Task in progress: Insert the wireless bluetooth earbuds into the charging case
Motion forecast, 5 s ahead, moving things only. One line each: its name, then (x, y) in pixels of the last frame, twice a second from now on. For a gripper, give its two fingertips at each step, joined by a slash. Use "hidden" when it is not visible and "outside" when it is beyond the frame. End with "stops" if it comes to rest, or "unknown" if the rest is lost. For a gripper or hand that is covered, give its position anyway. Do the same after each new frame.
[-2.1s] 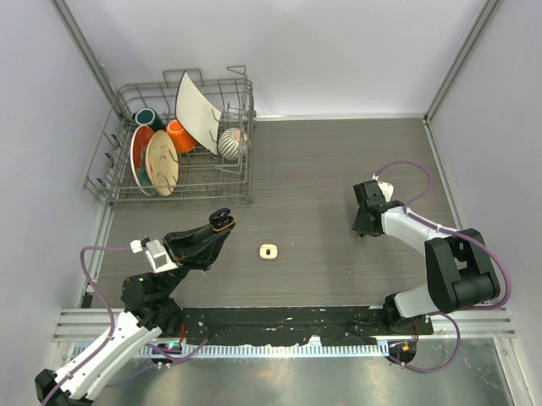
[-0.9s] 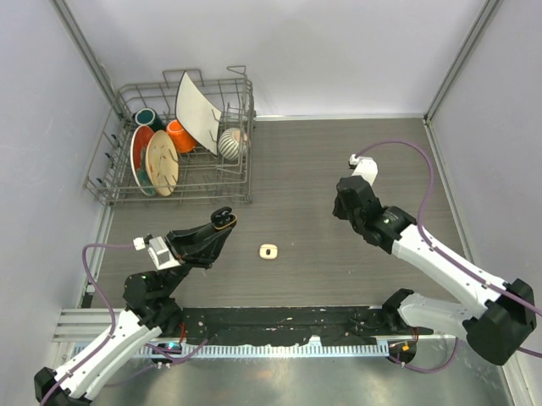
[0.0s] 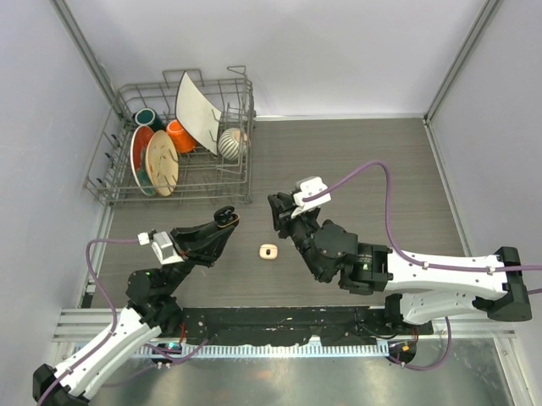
robot's right gripper: (271, 195)/(277, 192) (248, 199)/(255, 196) (232, 208)/(238, 204) (229, 215)/(235, 210) (230, 214)/(235, 209) (231, 219)/(236, 214) (229, 218)/(235, 213) (229, 217)/(235, 213) (227, 215)/(233, 211) (224, 212)/(230, 208) (220, 216)/(225, 211)

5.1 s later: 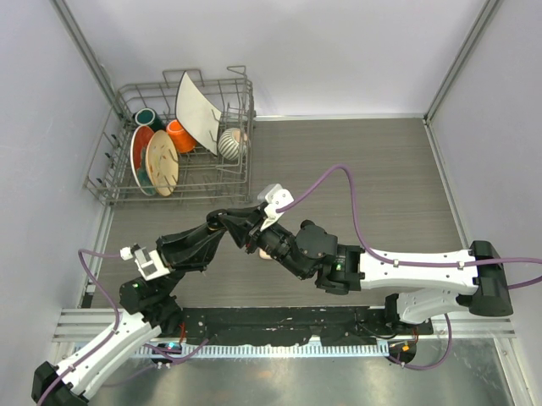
black charging case: (217, 220) (215, 220) (214, 221) (217, 223) (227, 225) (230, 226) stops
robot's left gripper: (217, 221)/(222, 228) (214, 220)/(219, 228) (212, 221)/(216, 228) (212, 220)/(217, 227) (230, 224)/(234, 232) (230, 223)/(235, 230) (233, 220)/(237, 227) stops
robot's right gripper: (220, 216)/(226, 211) (217, 221)/(228, 210) (237, 213)/(254, 201) (265, 205)/(285, 194) (230, 225)/(242, 211) (224, 225)/(240, 217) (219, 226)/(239, 219) (222, 227)/(240, 221) (222, 226)/(240, 217) (224, 226)/(242, 216) (221, 224)/(246, 212)

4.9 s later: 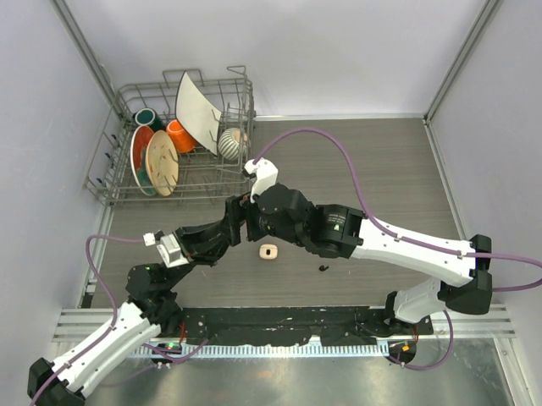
black earbud: (324, 268) (324, 268) (324, 268) (324, 268) (324, 268) (324, 268) (324, 268) (324, 268) hidden hidden (329, 250)
robot's left gripper: (233, 219)/(238, 226) (228, 220)/(233, 227) (227, 218)/(232, 225) (230, 221)/(235, 228) (238, 228)/(241, 235) (233, 226)/(238, 233) (227, 226)/(231, 233) stops
robot's right gripper: (219, 227)/(244, 215) (242, 208)/(264, 196) (235, 225)/(253, 212) (234, 224)/(251, 213) (236, 216)/(254, 206) (238, 214)/(256, 202) (299, 208)/(319, 206) (318, 262)/(324, 262) (317, 270)/(321, 270) (322, 257)/(326, 257) (321, 238)/(328, 238)

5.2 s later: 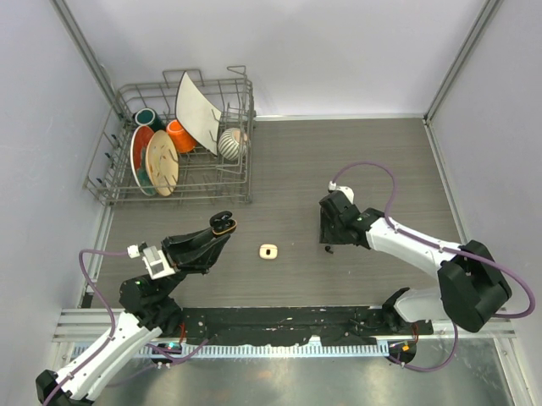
black earbud: (329, 250) (328, 250) (326, 251) hidden (309, 259) (309, 259) (309, 259) (309, 259) (309, 259) (309, 259) hidden
robot's right gripper: (322, 238)/(333, 238) (320, 247)/(332, 247) (316, 249)/(327, 249) (307, 254)/(314, 253) (306, 260)/(312, 259) (303, 252)/(312, 250) (305, 256)/(314, 254) (306, 256)/(313, 254) (305, 255)/(313, 254) (307, 255)/(313, 254) (306, 248)/(312, 248)

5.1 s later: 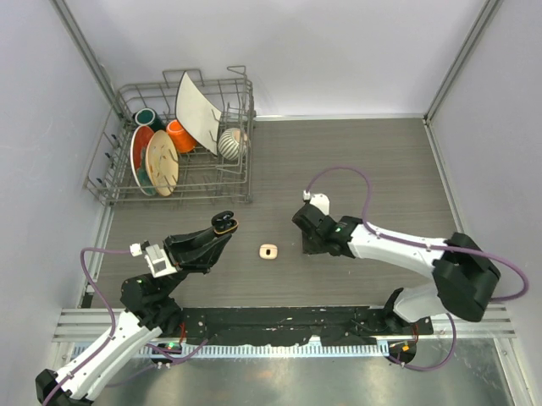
robot's right gripper: (306, 246)/(311, 245) (288, 199)/(294, 197) (257, 198)/(263, 194) (242, 204)/(247, 199) (231, 213)/(236, 208) (231, 214)/(236, 209) (232, 215)/(237, 210) (232, 216)/(236, 211) (232, 217)/(236, 212) (231, 218)/(236, 212) (227, 227)/(235, 217)

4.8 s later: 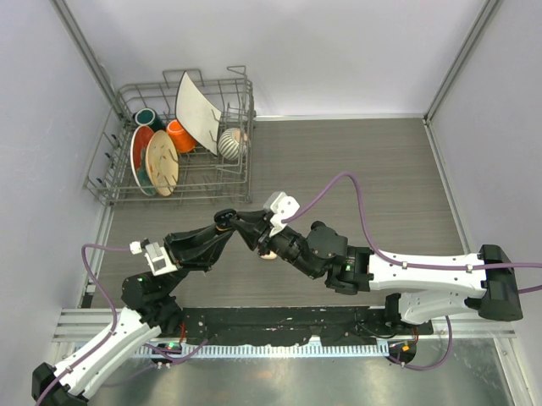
black charging case: (225, 220) (223, 217) (223, 217) (225, 223) (235, 230) (239, 234) (242, 230) (258, 228) (282, 238) (299, 248) (307, 250)
black earbud: (229, 221) (228, 219) (228, 219) (230, 225) (240, 232) hidden hidden hidden hidden hidden hidden
robot's left gripper: (225, 222)/(229, 229) (223, 219)/(227, 226) (222, 219)/(227, 226) (225, 225)/(229, 233) (234, 232)/(238, 241) (238, 232)/(241, 241) (240, 227)/(243, 236) (253, 225)/(256, 230) (280, 239)/(284, 241) (296, 248)/(302, 248) (307, 250)/(312, 249)
robot's right gripper: (230, 221)/(236, 214) (224, 232)/(235, 217) (240, 225)/(254, 209) (247, 192)/(265, 182) (234, 196)/(242, 192) (237, 215)/(240, 213) (261, 203)/(267, 200) (303, 188)/(310, 189) (324, 184)/(331, 186) (330, 184)/(338, 186) (330, 187)/(338, 189)

